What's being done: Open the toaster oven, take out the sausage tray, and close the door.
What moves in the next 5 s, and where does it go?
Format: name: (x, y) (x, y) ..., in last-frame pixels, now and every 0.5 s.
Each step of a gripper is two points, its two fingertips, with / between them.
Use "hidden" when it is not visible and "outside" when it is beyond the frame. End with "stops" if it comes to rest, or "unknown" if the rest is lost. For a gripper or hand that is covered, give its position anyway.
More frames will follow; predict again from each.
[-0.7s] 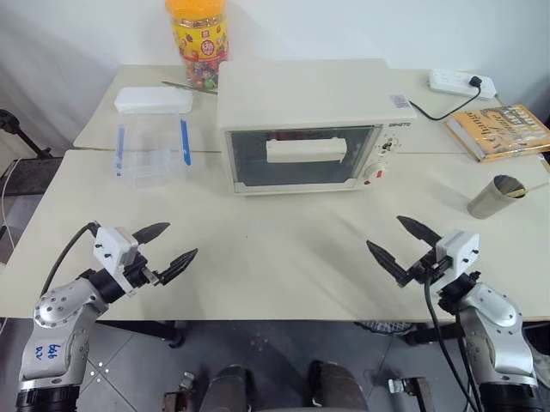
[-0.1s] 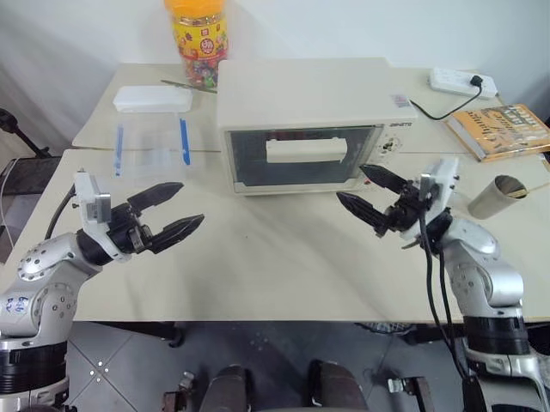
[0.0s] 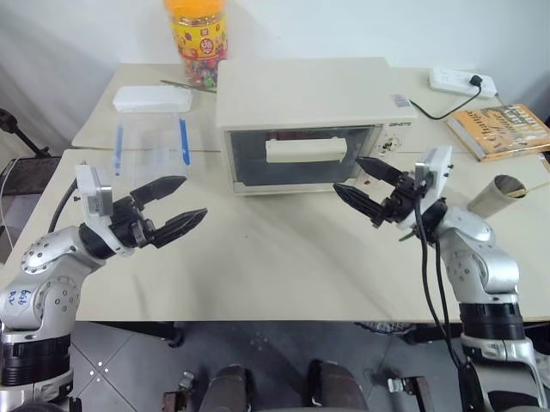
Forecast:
glass oven door with white handle: (300, 159) (298, 178) (297, 193) (297, 189) (296, 217) (292, 224) (289, 225) (286, 225) (283, 223) stops
metal baking tray: (293, 142) (290, 142) (287, 142) (288, 142) (291, 142) (288, 142) (284, 142) (279, 141) (277, 140) (276, 153) (280, 184)
red sausage: (272, 141) (270, 140) (267, 139) (268, 139) (272, 138) (269, 138) (264, 138) (260, 138) (258, 137) (257, 151) (262, 182)
red sausage: (283, 141) (279, 140) (277, 139) (278, 139) (281, 138) (278, 138) (274, 138) (269, 138) (268, 137) (267, 151) (272, 182)
red sausage: (299, 141) (296, 140) (294, 140) (295, 140) (298, 139) (295, 139) (291, 139) (287, 139) (285, 138) (285, 152) (290, 185)
left gripper: (187, 178)/(208, 209) (185, 177)/(201, 200) (193, 174)/(204, 188) (242, 166)/(245, 168) (256, 213)/(258, 216) (232, 215)/(243, 233) (206, 203)/(226, 234) (209, 189)/(231, 219) (219, 150)/(239, 181) (221, 134)/(241, 161) (220, 147)/(240, 172)
right gripper: (355, 159)/(333, 185) (339, 185)/(324, 221) (327, 205)/(316, 248) (329, 198)/(315, 242) (381, 231)/(361, 267) (360, 190)/(345, 215) (311, 139)/(307, 154) (292, 145)/(292, 154) (290, 150)/(290, 155) (289, 169)/(290, 175) (294, 205)/(296, 211)

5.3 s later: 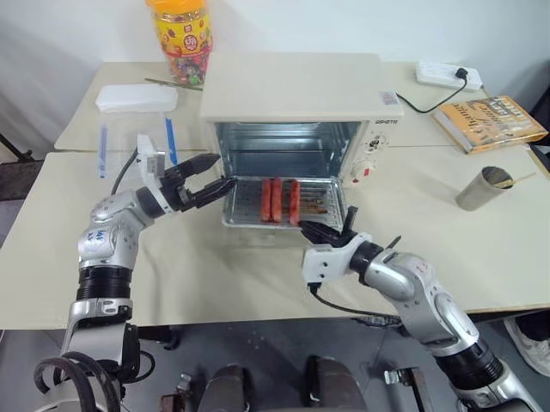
glass oven door with white handle: (288, 220) (289, 220) (290, 220) (290, 220) (285, 221) (288, 221) (289, 221) (292, 169) (298, 156) (294, 155) (305, 156)
metal baking tray: (284, 203) (287, 194) (286, 187) (279, 194) (220, 210) (169, 218) (128, 218) (131, 218) (188, 231) (267, 241) (314, 239)
red sausage: (266, 200) (264, 193) (262, 188) (255, 196) (199, 217) (151, 238) (118, 249) (122, 249) (160, 257) (219, 257) (274, 244)
red sausage: (277, 200) (276, 192) (274, 185) (266, 193) (211, 211) (163, 221) (126, 226) (131, 225) (180, 236) (252, 246) (303, 240)
red sausage: (295, 203) (296, 193) (294, 185) (287, 192) (230, 203) (181, 209) (139, 207) (144, 207) (200, 225) (270, 244) (319, 243)
left gripper: (220, 155)/(238, 179) (223, 180)/(221, 185) (236, 192)/(233, 199) (237, 197)/(234, 203) (181, 224)/(180, 232) (140, 241)/(141, 248) (109, 252)/(112, 257) (113, 251)/(117, 256) (154, 253)/(157, 259) (221, 245)/(217, 252) (276, 233)/(272, 239)
right gripper: (299, 222)/(301, 228) (302, 216)/(305, 222) (302, 209)/(306, 215) (297, 216)/(301, 223) (341, 202)/(329, 232) (348, 221)/(342, 235) (347, 236)/(346, 241) (356, 194)/(357, 197) (370, 195)/(365, 206) (418, 233)/(399, 272) (448, 257)/(421, 297)

